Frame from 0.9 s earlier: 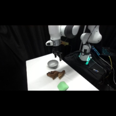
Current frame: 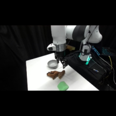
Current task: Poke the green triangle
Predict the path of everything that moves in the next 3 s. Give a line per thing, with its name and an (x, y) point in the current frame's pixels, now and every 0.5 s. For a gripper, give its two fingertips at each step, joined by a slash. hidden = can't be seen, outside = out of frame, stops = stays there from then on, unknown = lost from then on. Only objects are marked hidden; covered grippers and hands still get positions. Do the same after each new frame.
robot gripper: (58, 63)/(64, 68) (58, 68)/(63, 75) (59, 76)/(63, 82) (60, 81)/(64, 86) (60, 82)/(64, 87) (60, 76)/(66, 82) (60, 71)/(67, 77)

